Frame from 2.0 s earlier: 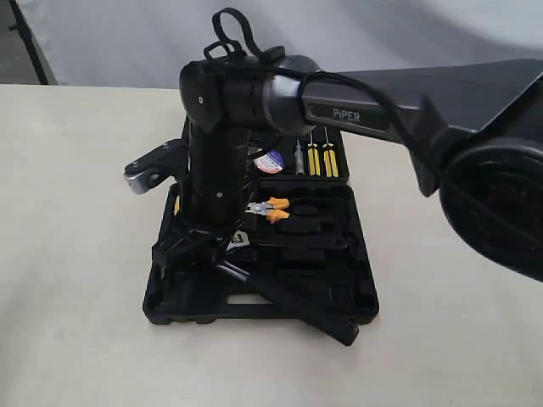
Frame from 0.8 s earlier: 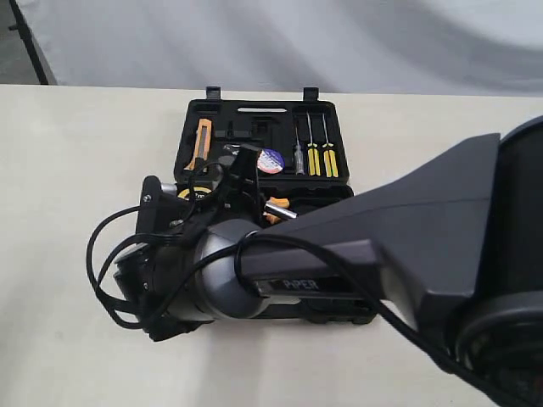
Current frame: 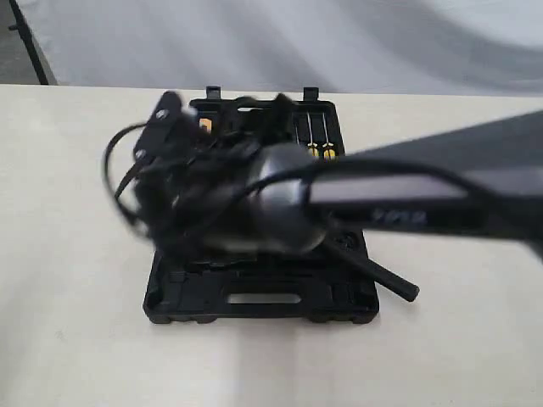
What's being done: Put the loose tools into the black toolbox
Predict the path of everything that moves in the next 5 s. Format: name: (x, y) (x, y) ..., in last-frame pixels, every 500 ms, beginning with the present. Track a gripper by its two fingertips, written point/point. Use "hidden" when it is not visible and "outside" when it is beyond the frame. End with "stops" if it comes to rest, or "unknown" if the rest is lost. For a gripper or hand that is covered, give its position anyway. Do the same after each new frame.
claw hammer with black handle: (329, 246) (329, 246) (329, 246) (328, 247) (322, 253) (322, 248) (316, 202) (315, 200) (308, 221) (299, 243) (301, 243)
robot's right gripper: (250, 173)/(280, 132) (294, 199)/(304, 195) (274, 192)/(282, 191) (280, 210)/(291, 206) (256, 216)/(283, 205) (268, 226)/(275, 219) (260, 179)/(265, 166) (264, 188)/(267, 176) (253, 220)/(258, 184) (206, 208)/(225, 153) (246, 207)/(287, 165)

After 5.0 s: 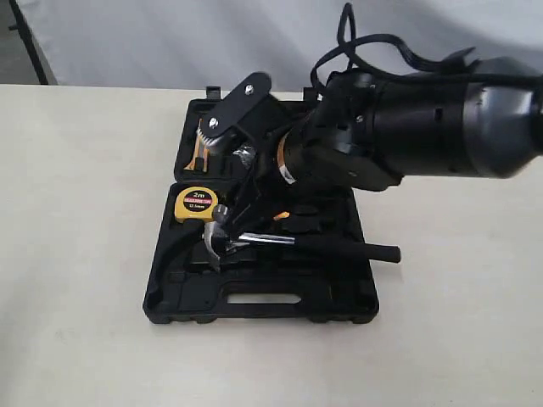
claw hammer with black handle: (301, 243) (301, 240) (301, 239) (301, 239) (300, 230) (300, 241) (260, 219) (271, 227) (271, 261) (255, 270) (255, 271)
open black toolbox: (261, 212) (261, 211) (260, 211) (260, 211) (263, 203) stops
robot's right gripper: (246, 207)/(287, 165) (252, 255)/(276, 213) (253, 198)/(253, 198) (255, 207)/(258, 203) (244, 230)/(273, 196) (268, 227)/(275, 217) (215, 206)/(224, 198) (226, 195)/(233, 200) (221, 198)/(241, 218) (238, 159)/(264, 184) (200, 244)/(234, 238)

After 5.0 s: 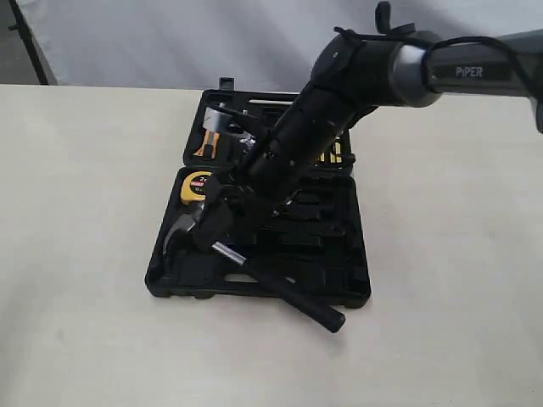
claw hammer with black handle: (255, 271) (256, 271) (254, 293) (255, 300) (259, 283) (276, 233) (303, 231) (303, 230) (303, 229) (300, 234) (297, 222)
robot's right gripper: (200, 244)/(234, 238) (216, 262)/(249, 253) (233, 281)/(241, 278) (228, 294)/(249, 283) (231, 290)/(241, 282) (249, 223)/(258, 215) (280, 205)/(281, 204) (263, 214)/(287, 194) (276, 214)/(287, 207) (263, 224)/(293, 205) (271, 234)/(279, 226)

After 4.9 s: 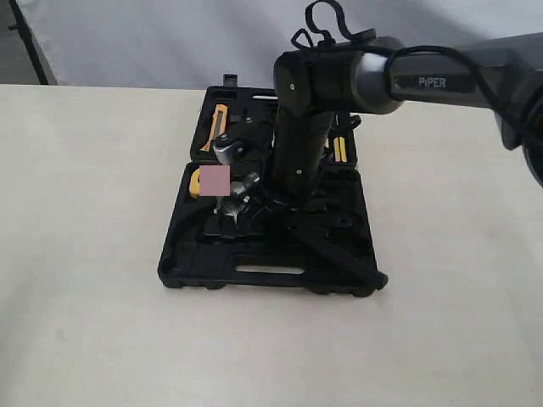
claw hammer with black handle: (301, 234) (280, 175) (280, 183) (300, 180) (315, 174) (330, 188) (336, 206) (338, 214) (338, 214) (334, 218) (308, 182)
robot's right gripper: (274, 230)/(282, 222) (240, 181)/(249, 174) (239, 180)/(246, 184) (267, 172)/(273, 179) (286, 158)/(292, 167) (293, 160)/(300, 170) (328, 136)/(352, 175) (280, 160)/(314, 167) (278, 208)/(312, 173) (295, 207)/(304, 199) (252, 132)/(261, 130)

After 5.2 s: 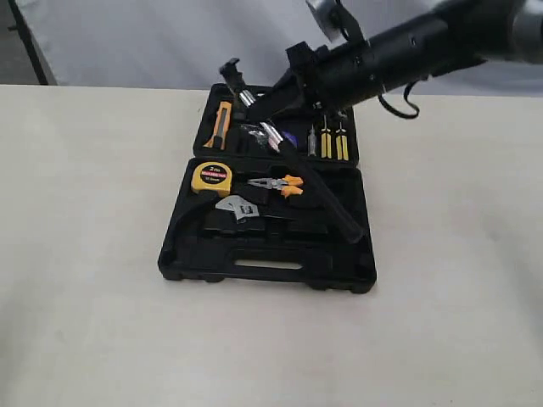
claw hammer with black handle: (293, 156) (286, 206) (288, 210) (297, 221) (305, 231) (305, 178) (301, 230) (299, 260) (300, 259) (300, 259) (303, 254)
robot's right gripper: (251, 116)/(258, 121) (244, 172)/(249, 180) (266, 174)/(271, 182) (316, 118)/(332, 143) (257, 199)/(291, 183) (256, 144)/(265, 142) (244, 230)/(251, 229) (271, 192)/(293, 188) (253, 212)/(263, 204) (251, 226)/(261, 218) (254, 237)/(268, 225)

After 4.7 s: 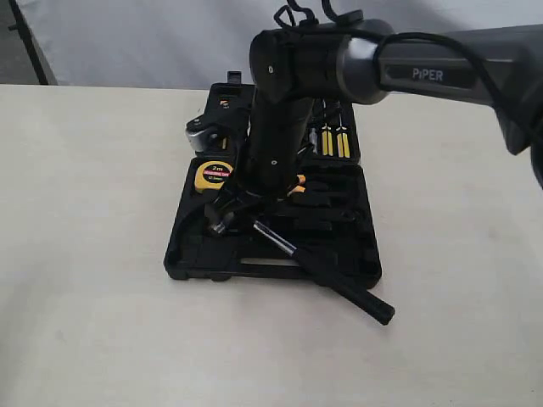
claw hammer with black handle: (300, 259) (305, 250) (280, 231) (278, 230) (276, 230) (275, 230) (275, 230) (274, 232) (273, 235) stops
robot's right gripper: (243, 229)/(266, 212) (257, 226)/(265, 219) (228, 236)/(229, 225) (214, 240)/(215, 229) (223, 237)/(225, 227) (224, 254)/(231, 216) (230, 213)/(230, 212) (255, 243)/(255, 243) (243, 216)/(243, 215) (245, 239)/(245, 238) (253, 212)/(253, 212)

